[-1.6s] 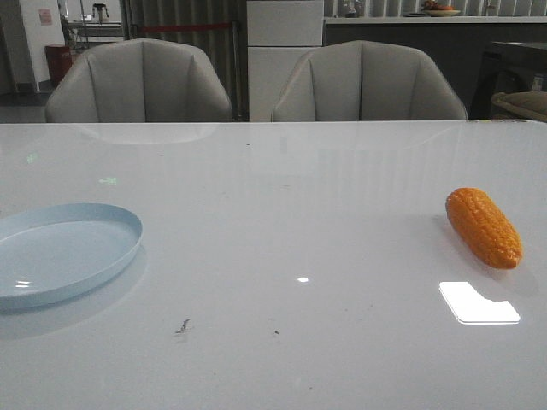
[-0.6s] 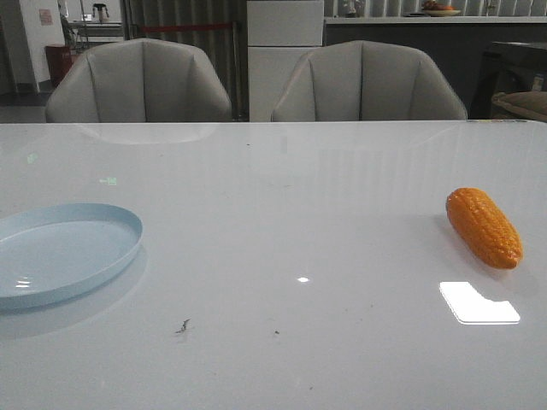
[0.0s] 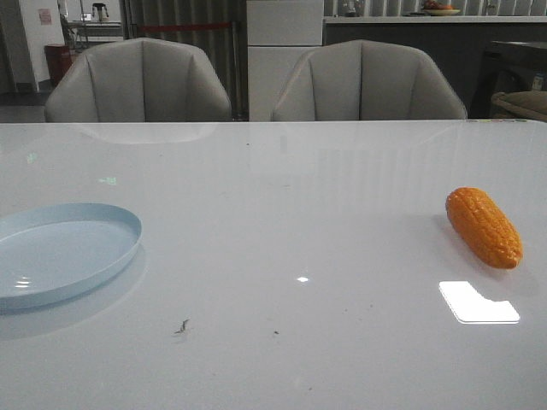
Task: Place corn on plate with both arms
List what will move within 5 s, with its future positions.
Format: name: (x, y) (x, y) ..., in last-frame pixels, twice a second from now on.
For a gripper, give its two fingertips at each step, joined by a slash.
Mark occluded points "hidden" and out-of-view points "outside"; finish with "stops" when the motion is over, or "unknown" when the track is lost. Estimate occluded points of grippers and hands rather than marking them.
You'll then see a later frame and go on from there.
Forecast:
light blue plate: (50, 255) (50, 255) (50, 255) (50, 255) (50, 255) (50, 255) (50, 255) (50, 255) (60, 232) (137, 215) (214, 197)
robot's left gripper: outside outside outside outside outside outside outside outside outside (45, 128)/(56, 125) (166, 119)/(175, 115)

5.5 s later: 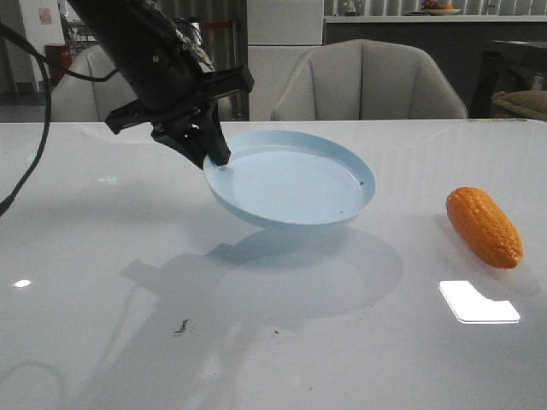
light blue plate: (290, 180) (289, 204) (288, 227) (288, 232) stops
orange corn cob: (484, 228) (484, 228) (484, 228) (484, 228) (484, 228) (484, 228) (484, 228) (485, 228) (444, 181) (368, 96) (297, 158)
robot's left gripper: (217, 173)/(226, 171) (218, 213)/(228, 211) (207, 209)/(245, 200) (108, 32)/(149, 21) outside outside outside outside outside outside outside
robot's right gripper: outside outside outside outside outside outside (477, 130)/(542, 140) (456, 213)/(516, 222) (462, 220)/(503, 226) (365, 79)/(400, 84) (253, 155)/(289, 156)

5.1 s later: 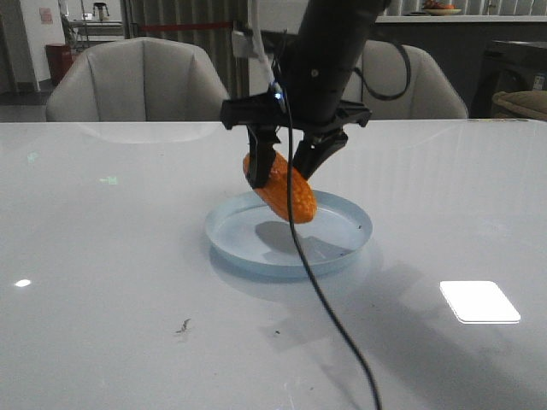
orange corn cob: (280, 187) (287, 216) stops
robot's right gripper: (253, 185)/(288, 185) (256, 215)/(303, 210) (278, 15)/(332, 21) outside outside stops

